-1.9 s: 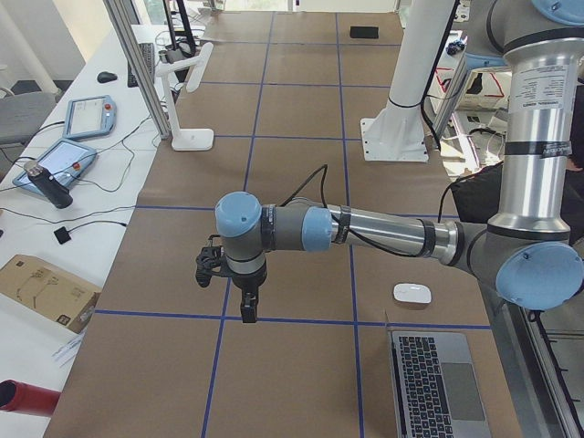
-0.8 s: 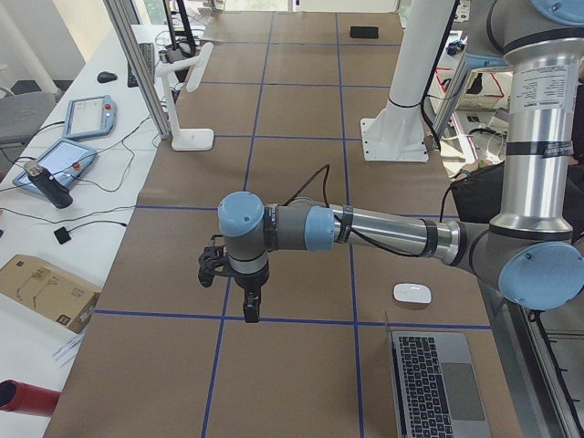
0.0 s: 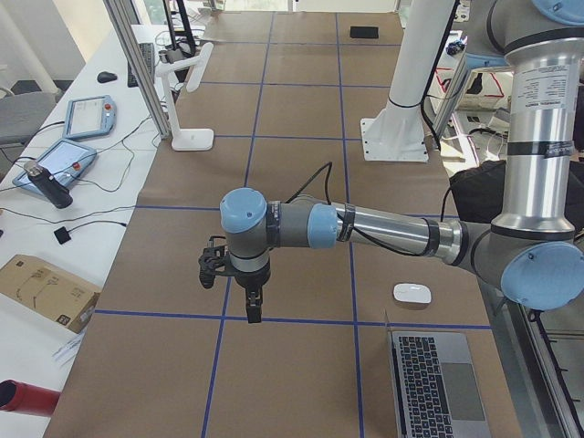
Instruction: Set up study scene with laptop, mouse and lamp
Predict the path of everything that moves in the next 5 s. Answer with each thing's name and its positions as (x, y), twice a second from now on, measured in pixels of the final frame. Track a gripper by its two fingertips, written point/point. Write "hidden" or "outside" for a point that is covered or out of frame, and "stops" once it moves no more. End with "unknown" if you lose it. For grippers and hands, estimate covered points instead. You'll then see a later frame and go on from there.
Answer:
grey laptop: (434, 386) (434, 386) (434, 386) (434, 386) (434, 386) (434, 386) (434, 386) (426, 382) (392, 367) (357, 351) (327, 322)
robot's left gripper: (257, 319)/(258, 287) (283, 337)/(269, 305) (336, 340)/(303, 322) (383, 358)/(345, 346) (403, 367)/(365, 359) (411, 374)/(372, 367) (409, 381)/(376, 375) (394, 385)/(392, 385) (383, 372)/(381, 372) (349, 325)/(347, 324) (282, 254)/(280, 253)

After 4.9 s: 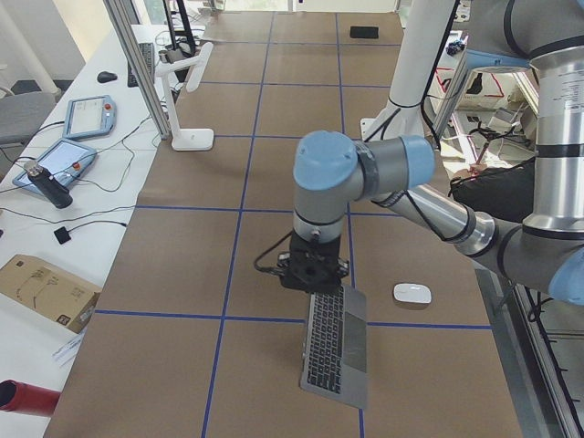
grey laptop: (333, 340) (313, 276) (294, 211) (280, 165) (280, 160) (280, 155) (275, 153) (268, 153) (261, 153) (258, 154) (255, 156)
robot's left gripper: (301, 279)/(299, 279) (255, 192)/(253, 192) (254, 142)/(253, 142) (257, 119)/(256, 119) (257, 111)/(256, 111) (258, 112)/(256, 112) (252, 114)/(251, 114) (242, 115)/(240, 115) (234, 118)/(233, 118) (232, 118)/(231, 118) (231, 123)/(230, 122)

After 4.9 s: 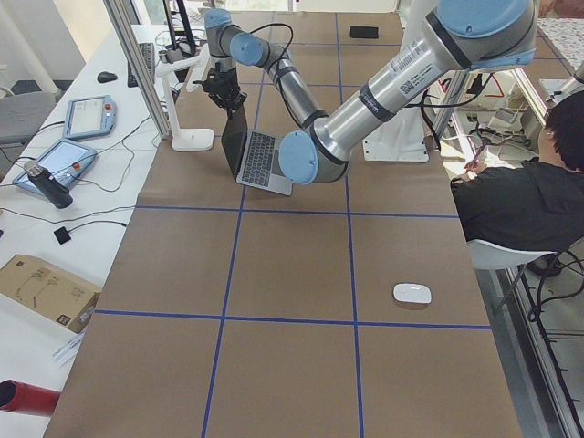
robot's left gripper: (232, 121)/(230, 120) (230, 126)/(229, 126) (228, 130)/(227, 130) (230, 135)/(222, 134) (230, 131)/(206, 127) (236, 144)/(213, 135) (245, 150)/(223, 137) (252, 146)/(233, 131) (258, 146)/(241, 132) (270, 147)/(256, 130) (282, 161)/(273, 143)
robot's right gripper: (299, 1)/outside (298, 2)/outside (298, 2)/outside (298, 2)/outside (294, 0)/outside (292, 0)/outside (305, 7)/(308, 3) (327, 14)/(326, 11) (341, 20)/(336, 19) (347, 23)/(341, 23) (349, 24)/(343, 24)

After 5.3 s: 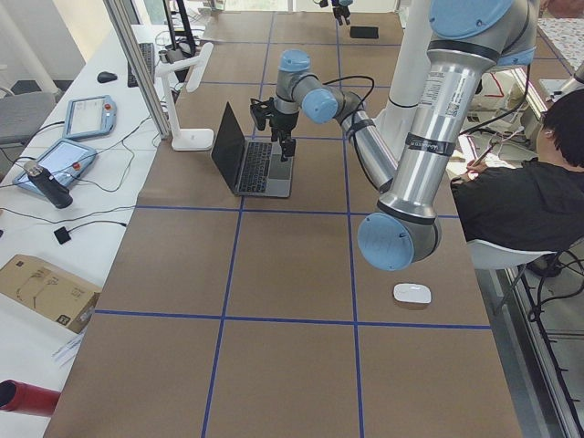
black mouse pad: (364, 32) (364, 32) (364, 32) (364, 32) (365, 32) (366, 32) (367, 33) (362, 33) (346, 33) (326, 33) (307, 33)
robot's left gripper: (283, 161)/(274, 143) (283, 161)/(274, 142) (283, 161)/(275, 142) (283, 161)/(274, 142) (283, 161)/(274, 142) (283, 161)/(274, 142) (283, 161)/(274, 143) (283, 161)/(274, 143) (283, 162)/(274, 144) (282, 165)/(275, 147) (273, 186)/(270, 167)
robot's right gripper: (350, 24)/(344, 24) (354, 25)/(347, 26) (356, 26)/(349, 27) (359, 27)/(352, 28) (362, 27)/(354, 29) (362, 27)/(356, 30) (361, 30)/(358, 31) (355, 30)/(355, 30) (340, 17)/(340, 17) (316, 11)/(316, 11) (302, 25)/(302, 25)

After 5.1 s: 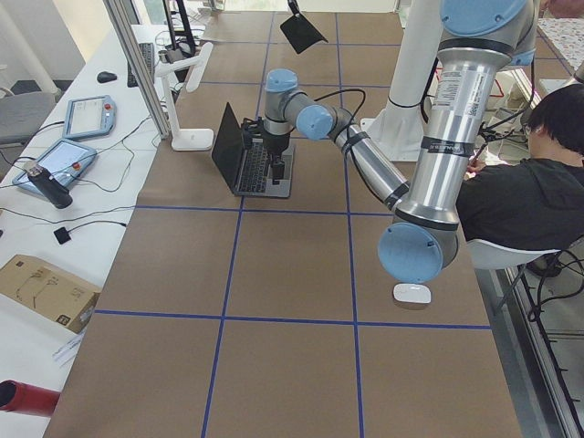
black mouse pad: (302, 33) (297, 57) (292, 81) (287, 98) (282, 109) (278, 116) (278, 118) (277, 119) stops
robot's left gripper: (268, 192)/(265, 173) (244, 222)/(244, 200) (236, 233)/(237, 210) (234, 238)/(235, 215) (230, 245)/(232, 221) stops
robot's right gripper: (300, 31)/(300, 31) (295, 60)/(295, 60) (284, 82)/(284, 82) (274, 98)/(274, 98) (268, 109)/(268, 109) (265, 114)/(265, 114) (265, 116)/(265, 116) (265, 117)/(265, 117) (264, 117)/(264, 117) (258, 119)/(261, 116) (245, 117)/(253, 110)

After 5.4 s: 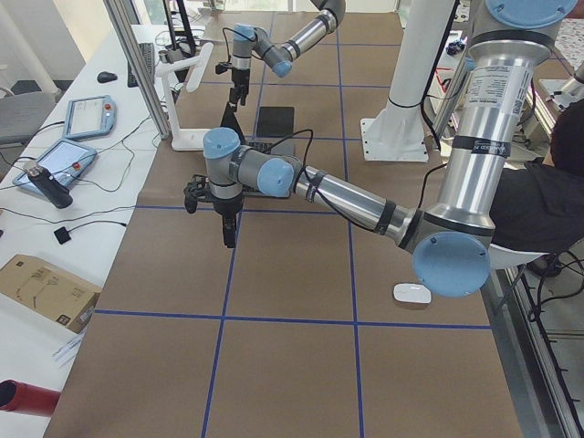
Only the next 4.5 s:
robot's left gripper: (231, 247)/(233, 223) (250, 273)/(252, 247) (293, 302)/(288, 273) (320, 307)/(312, 279) (351, 307)/(343, 280) (373, 303)/(369, 275) (387, 302)/(383, 275) (400, 299)/(399, 273) (407, 301)/(407, 275) (410, 304)/(410, 278)
robot's right gripper: (236, 113)/(244, 107) (239, 98)/(248, 92) (254, 78)/(260, 70) (269, 68)/(272, 59) (277, 63)/(280, 54) (278, 63)/(281, 54) stops

